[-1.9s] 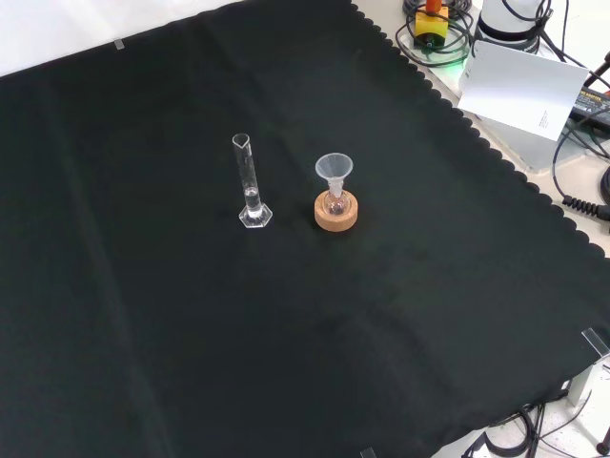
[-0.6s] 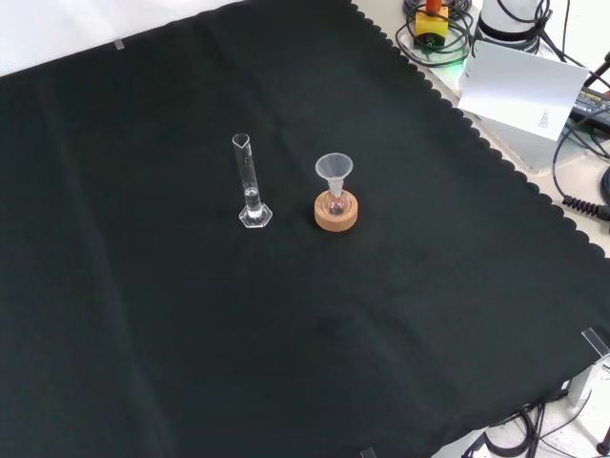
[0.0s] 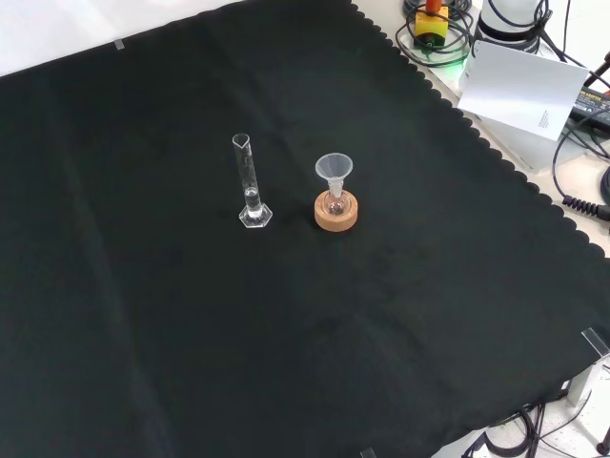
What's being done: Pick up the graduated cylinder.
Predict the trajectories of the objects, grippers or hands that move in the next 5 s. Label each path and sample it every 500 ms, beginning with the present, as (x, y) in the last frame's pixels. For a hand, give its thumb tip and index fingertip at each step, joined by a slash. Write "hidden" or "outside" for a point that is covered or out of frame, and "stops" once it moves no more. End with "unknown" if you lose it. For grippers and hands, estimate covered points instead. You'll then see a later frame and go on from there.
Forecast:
white robot hand: outside (260, 49)/(199, 42) (258, 75)/(196, 70) (255, 76)/(188, 67) (262, 125)/(199, 122) (269, 145)/(204, 141) (284, 155)/(211, 156) (287, 163)/(215, 169) (285, 168)/(214, 173) (287, 176)/(218, 180) (286, 182)/(218, 185)

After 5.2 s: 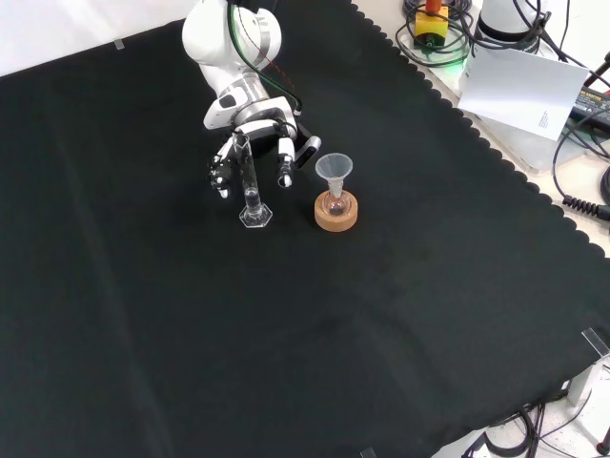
white robot hand: (284, 184)/(217, 187) (279, 186)/(219, 189) (276, 188)/(220, 191) (273, 190)/(220, 192) (269, 189)/(220, 191) (267, 188)/(222, 191) (263, 187)/(226, 190) (260, 187)/(228, 189) stops

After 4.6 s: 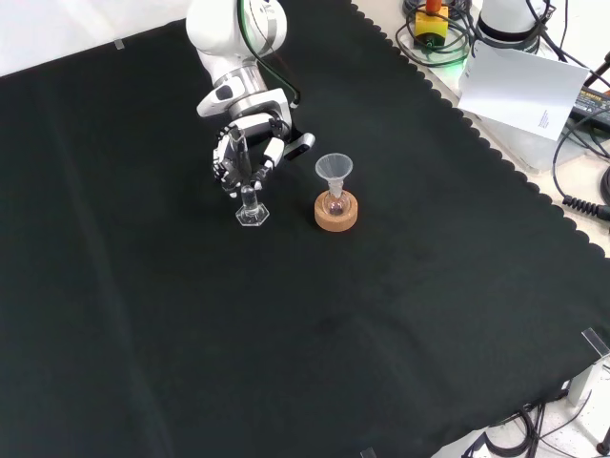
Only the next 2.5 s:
clear graduated cylinder: (245, 179) (244, 177) (244, 173) (243, 162) (244, 149) (252, 139)
white robot hand: (256, 186)/(231, 187) (256, 184)/(230, 185) (255, 181)/(230, 182) (255, 173)/(231, 173) (257, 160)/(232, 161) (266, 149)/(239, 149)

